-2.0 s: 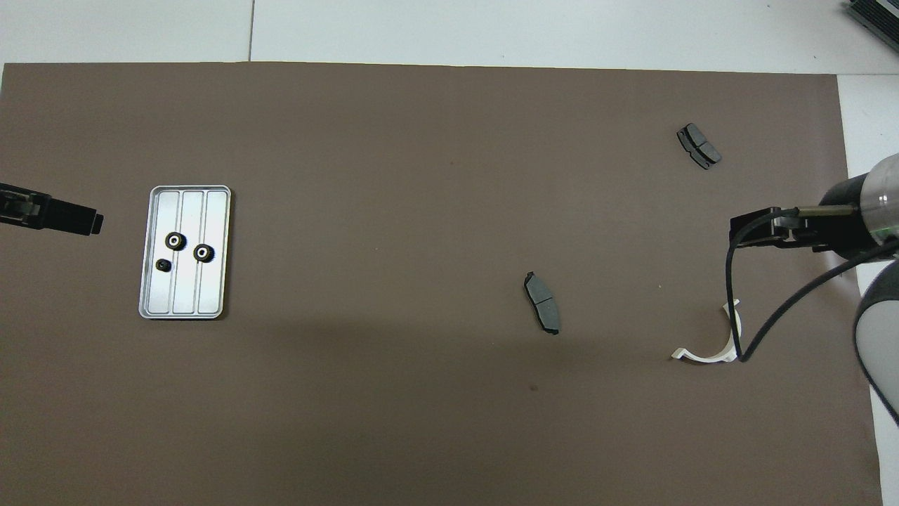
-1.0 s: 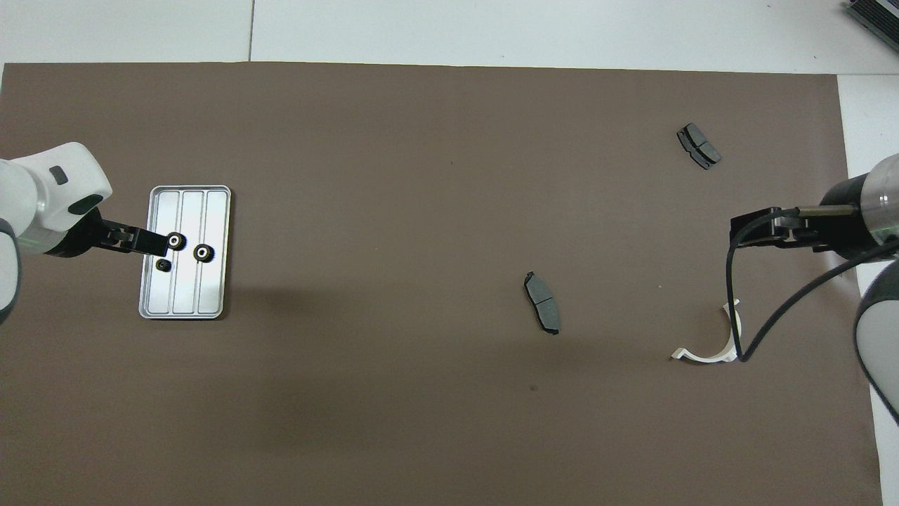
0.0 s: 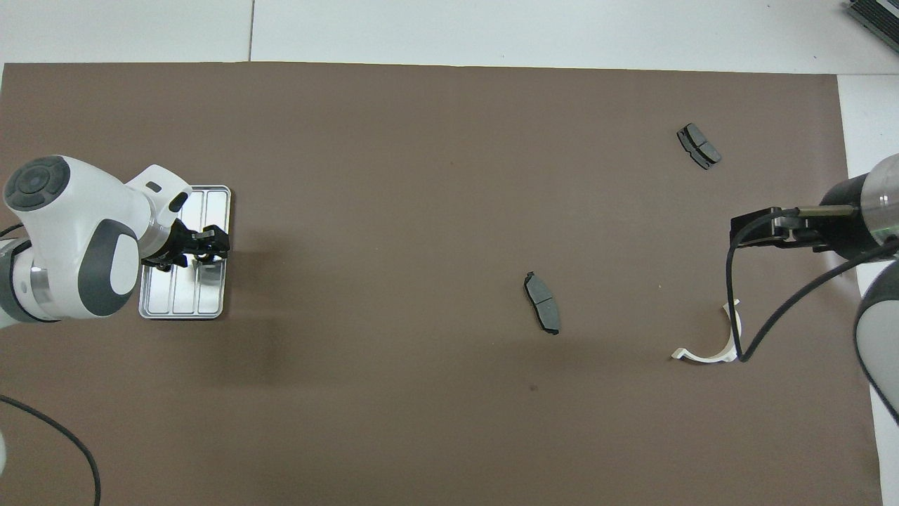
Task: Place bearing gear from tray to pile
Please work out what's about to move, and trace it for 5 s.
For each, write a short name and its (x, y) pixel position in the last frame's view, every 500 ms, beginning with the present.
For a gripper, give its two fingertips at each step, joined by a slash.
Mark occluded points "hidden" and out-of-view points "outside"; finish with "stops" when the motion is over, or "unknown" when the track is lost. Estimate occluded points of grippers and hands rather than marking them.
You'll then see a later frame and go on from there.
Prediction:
black bearing gear with silver centre: (204, 253) (204, 253) (204, 253) (204, 253) (208, 249) (247, 215) (396, 235) hidden (412, 275) (412, 275) hidden
robot's left gripper: (221, 250)/(184, 259) (219, 248)/(188, 261) (211, 236)/(183, 250) (209, 239)/(190, 249) (209, 239)/(193, 247) (254, 202)/(238, 211) (386, 241)/(368, 247) (430, 264)/(402, 271) (383, 212)/(342, 223) (240, 191)/(197, 190) (190, 229)/(156, 217)
robot's right gripper: (814, 242)/(737, 239) (814, 242)/(737, 239) (814, 242)/(737, 239) (814, 242)/(737, 239) (814, 242)/(737, 239) (813, 242)/(736, 239) (805, 240)/(729, 237) (797, 239)/(722, 237) (730, 238)/(660, 239) (589, 242)/(527, 242) (477, 259)/(425, 253)

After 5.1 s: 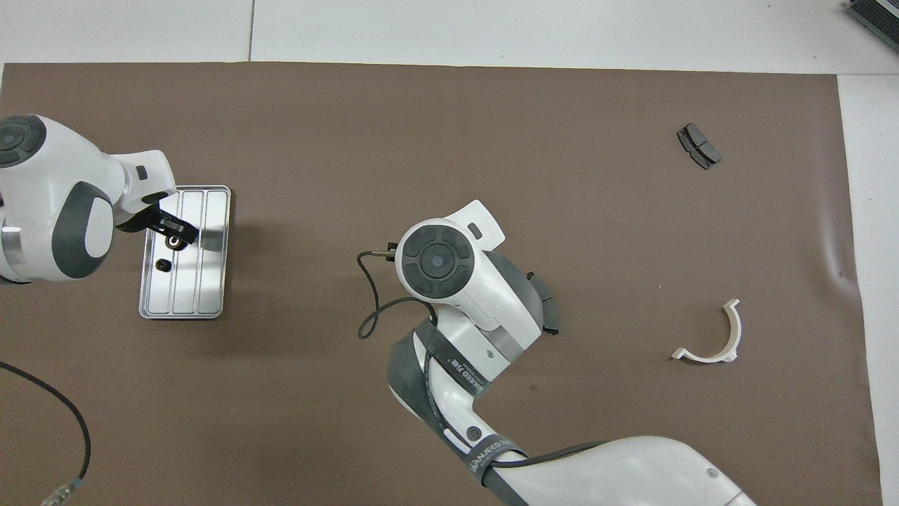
black bearing gear with silver centre: (176, 240) (176, 240) (176, 240) (177, 235) (180, 205) (212, 201) hidden hidden (392, 266) stops
robot's left gripper: (188, 236)/(156, 224) (183, 251)/(156, 240) (180, 251)/(165, 244) (178, 243)/(163, 237) (182, 213)/(165, 209) (275, 216)/(257, 216) (387, 259)/(369, 262) (406, 265)/(370, 271) (365, 226)/(322, 235) (238, 218)/(193, 217) (179, 252)/(138, 245)
robot's right gripper: (462, 261)/(411, 253) (448, 261)/(400, 253) (441, 270)/(397, 264) (433, 278)/(399, 273) (426, 278)/(409, 275) (474, 246)/(456, 243) (572, 237)/(554, 237) (650, 223)/(632, 223) (684, 223)/(666, 221) (681, 220)/(637, 217) (591, 230)/(542, 223)

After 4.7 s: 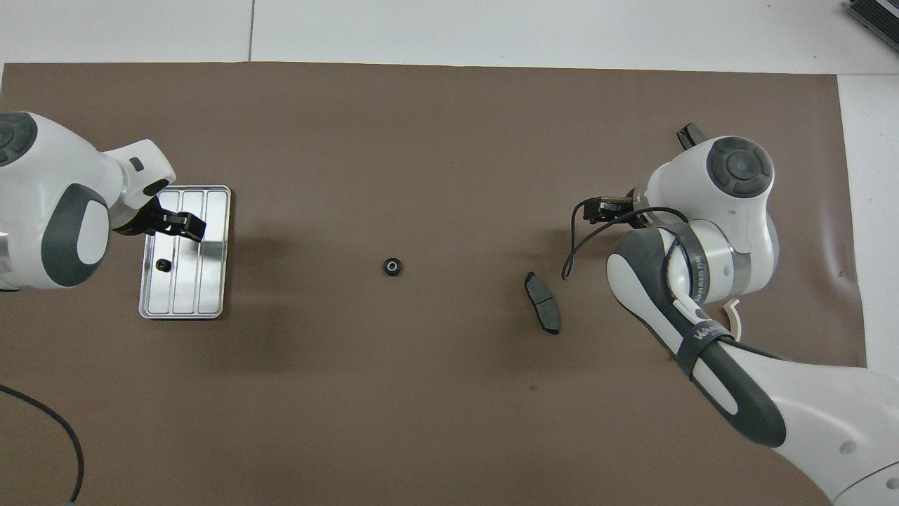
black bearing gear with silver centre: (392, 266) (392, 266) (392, 266) hidden hidden hidden hidden hidden hidden hidden (620, 268)
small black bearing gear: (163, 264) (163, 264) (163, 264) (163, 264) (163, 264) (167, 253) (237, 238) hidden hidden (405, 273) (405, 273)
robot's left gripper: (195, 234)/(151, 228) (184, 260)/(145, 252) (175, 269)/(143, 263) (173, 270)/(149, 266) (168, 268)/(156, 266) (169, 261)/(156, 258) (220, 234)/(207, 232) (345, 247)/(332, 248) (409, 271)/(397, 273) (423, 253)/(375, 260) (261, 188)/(196, 198)
robot's right gripper: (642, 224)/(593, 218) (533, 239)/(484, 234) (442, 255)/(394, 247) (424, 266)/(378, 260) (417, 272)/(380, 269) (411, 266)/(394, 265) (446, 246)/(428, 243) (555, 251)/(537, 250) (619, 265)/(601, 265) (638, 264)/(601, 265) (571, 256)/(520, 251)

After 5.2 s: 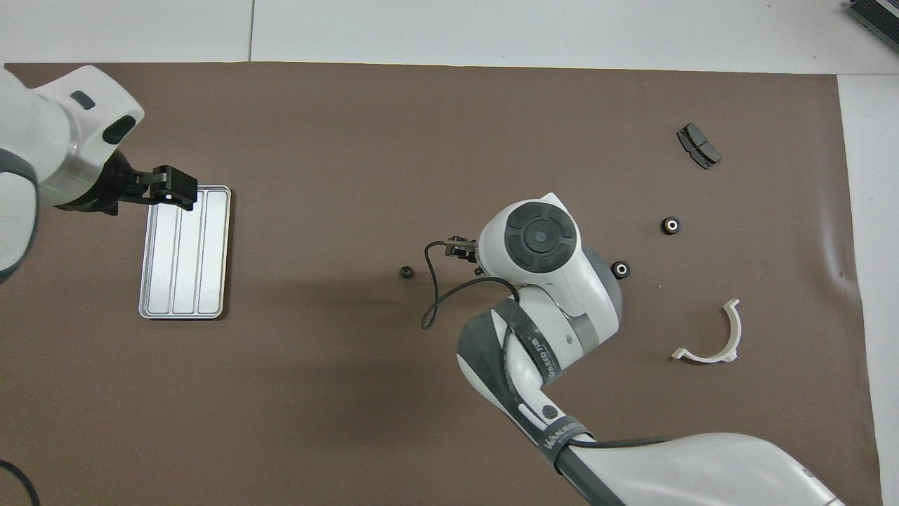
small black bearing gear: (405, 273) hidden hidden hidden hidden hidden hidden hidden (618, 184) stops
robot's left gripper: (184, 202)/(113, 206) (129, 227)/(51, 234) (129, 223)/(51, 230) (131, 220)/(53, 227) (131, 219)/(53, 226) (131, 218)/(53, 225) (131, 212)/(53, 218) (141, 202)/(66, 209) stops
robot's right gripper: (516, 261)/(466, 252) (450, 261)/(403, 248) (430, 273)/(386, 264) (421, 272)/(397, 267) (416, 271)/(403, 268) (438, 245)/(427, 243) (532, 194)/(519, 191) (612, 183)/(600, 182) (639, 180)/(598, 176) (692, 169)/(637, 169) (761, 165)/(692, 165)

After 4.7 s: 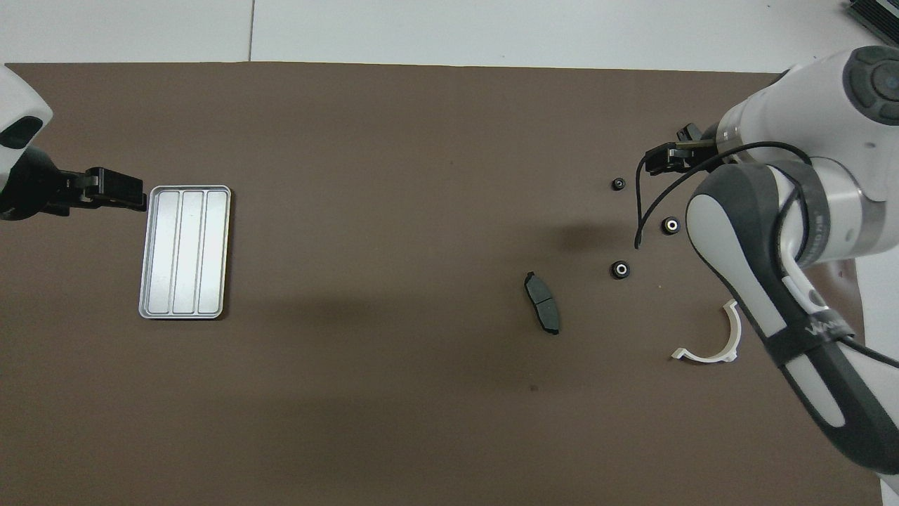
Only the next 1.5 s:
robot's right gripper: (715, 168)/(656, 168) (781, 160)/(708, 160) (812, 207)/(733, 206) (820, 246)/(740, 245)

